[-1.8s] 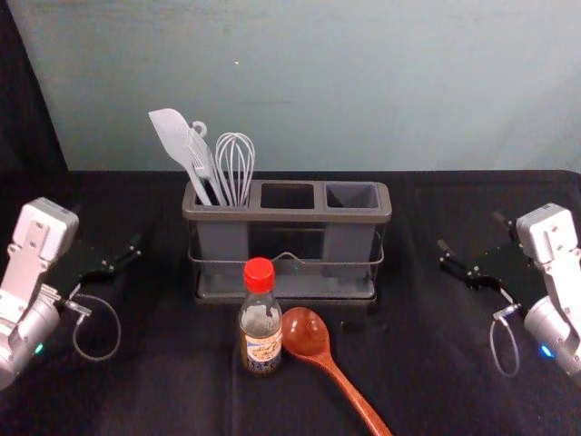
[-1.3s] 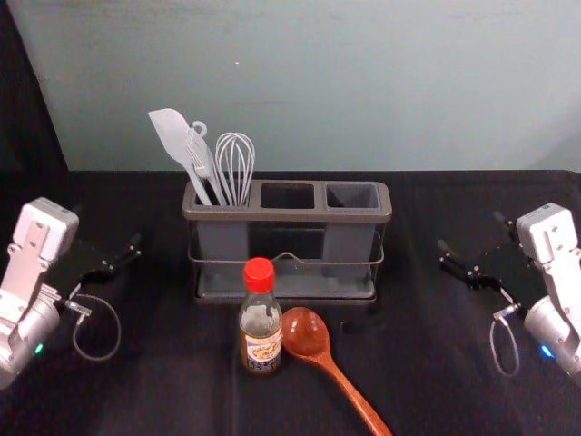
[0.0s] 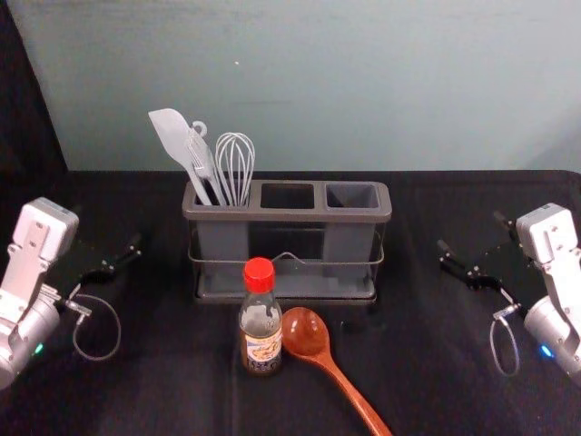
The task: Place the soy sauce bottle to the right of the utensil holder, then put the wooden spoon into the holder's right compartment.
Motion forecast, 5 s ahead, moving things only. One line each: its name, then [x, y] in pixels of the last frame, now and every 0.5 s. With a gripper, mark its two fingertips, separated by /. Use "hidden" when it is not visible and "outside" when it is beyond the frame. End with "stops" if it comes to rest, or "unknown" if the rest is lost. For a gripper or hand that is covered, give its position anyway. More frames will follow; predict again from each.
robot's right gripper: [441, 244]/[492, 216] [447, 239]/[501, 210] [454, 239]/[511, 209] [429, 261]/[480, 221] [368, 289]/[409, 240] [307, 305]/[340, 248] [275, 329]/[304, 269] [253, 318]/[283, 263] [235, 308]/[266, 253] [232, 303]/[264, 249] [236, 296]/[259, 255]

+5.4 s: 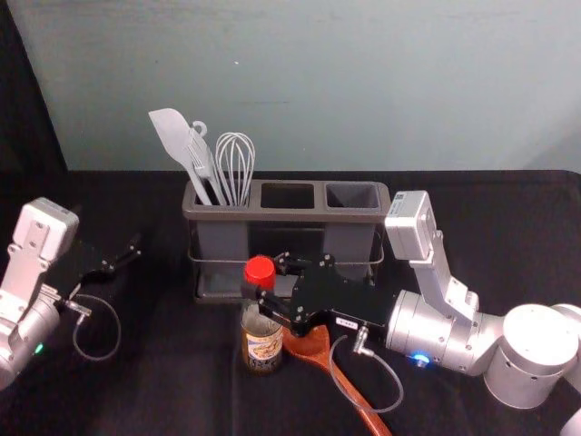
soy sauce bottle with red cap: [261, 318] [327, 308] [393, 298] [444, 273] [436, 245] [423, 235] [420, 233] [417, 230] [415, 229] [415, 233] [417, 237]
robot's right gripper: [242, 286]/[255, 264] [263, 274]/[276, 252] [380, 268]/[395, 247] [452, 236]/[470, 221] [428, 203]/[445, 190] [418, 197]/[434, 184] [413, 192]/[430, 179] [409, 191]/[426, 179] [407, 190]/[423, 178] [408, 193]/[424, 182] [410, 197]/[427, 186]

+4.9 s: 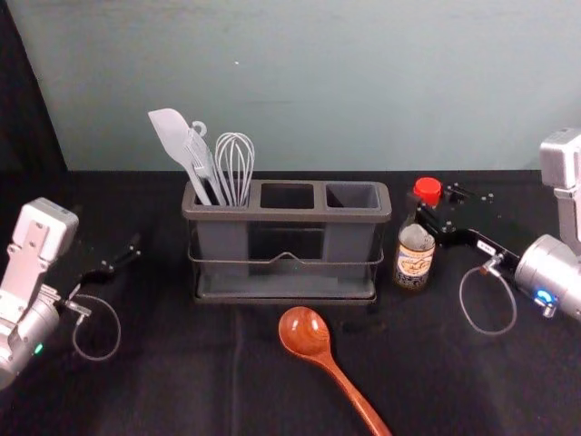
robot's right gripper: [410, 197]/[427, 186] [407, 198]/[429, 183] [397, 205]/[439, 177] [416, 186]/[464, 155] [422, 188]/[472, 146] [387, 244]/[434, 201] [318, 326]/[356, 282] [295, 356]/[332, 311] [288, 360]/[325, 316] stops

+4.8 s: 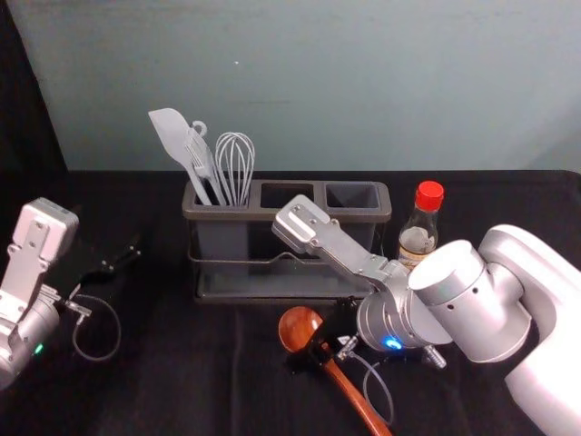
wooden spoon: [330, 365] [330, 365] [330, 365] [330, 365] [330, 365] [329, 354] [328, 335] [322, 274] [322, 216] [329, 163] [336, 110]
robot's right gripper: [286, 360]/[322, 316] [287, 360]/[323, 317] [285, 358]/[320, 315] [285, 359]/[320, 316] [287, 355]/[317, 319] [289, 349]/[319, 312] [286, 316]/[319, 278] [280, 257]/[318, 216] [281, 170]/[327, 127] [298, 72]/[349, 35] [305, 46]/[356, 11]

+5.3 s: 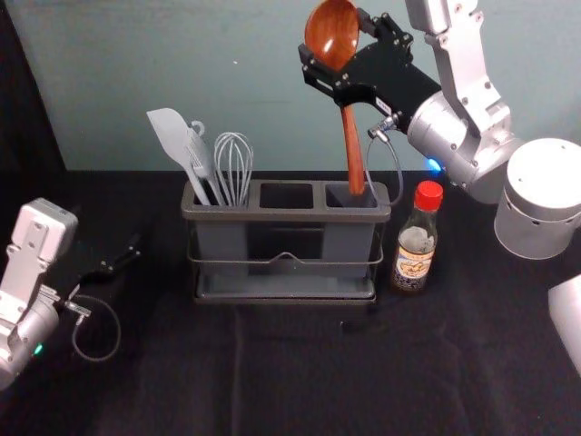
wooden spoon: [340, 78] [340, 93] [340, 108] [345, 123] [355, 139] [367, 153] [367, 167] [357, 186] [351, 196] [350, 200] [344, 196]
robot's right gripper: [304, 52]/[354, 18] [302, 70]/[349, 36] [303, 76]/[350, 44] [311, 96]/[358, 63] [333, 108]/[381, 73] [350, 126]/[399, 90] [350, 138]/[396, 102] [335, 163]/[378, 129] [329, 176]/[371, 141] [328, 178]/[369, 143] [325, 181]/[374, 139]

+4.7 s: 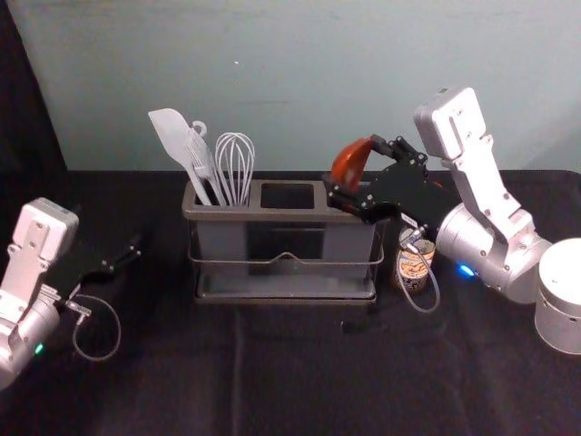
wooden spoon: [350, 201] [340, 193] stops
robot's right gripper: [327, 179]/[371, 141] [325, 181]/[374, 139] [326, 179]/[376, 138] [356, 169]/[415, 131] [390, 221]/[455, 188] [422, 271]/[487, 251] [414, 298]/[474, 279] stops

